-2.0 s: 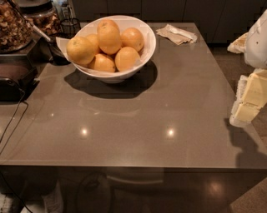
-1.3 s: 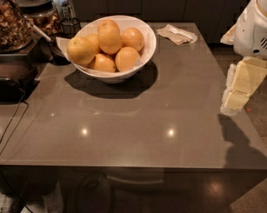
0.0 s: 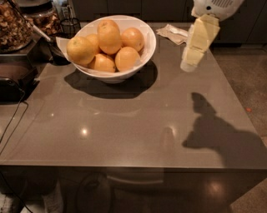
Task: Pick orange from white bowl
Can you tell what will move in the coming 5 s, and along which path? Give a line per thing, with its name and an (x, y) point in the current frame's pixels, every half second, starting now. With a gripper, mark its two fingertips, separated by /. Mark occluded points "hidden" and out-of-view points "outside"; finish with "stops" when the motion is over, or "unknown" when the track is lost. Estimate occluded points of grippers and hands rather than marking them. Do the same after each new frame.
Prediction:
robot gripper: (187, 69)/(192, 13) (166, 54)/(173, 3) (155, 46)/(163, 1) (142, 39)/(150, 0) (132, 37)/(140, 0) (122, 36)/(130, 0) (113, 38)/(121, 1) (109, 40)/(117, 5) (108, 41)/(116, 7) (106, 43)/(115, 10) (105, 47)/(113, 14)

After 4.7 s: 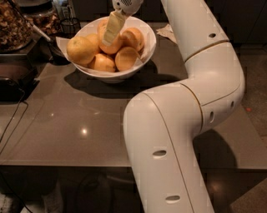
orange: (110, 40) (110, 40) (110, 40) (110, 40) (110, 41) (106, 35) (102, 28) (104, 27) (106, 27) (107, 31) (110, 33)
robot gripper: (106, 44)/(114, 11) (104, 48)/(112, 16) (104, 50)/(111, 22) (104, 50)/(110, 28) (105, 50)/(110, 32) (102, 45)/(106, 26) (99, 40)/(103, 20) (101, 38)/(104, 19) (102, 40)/(105, 20) (103, 43)/(106, 22) (104, 45)/(107, 24)

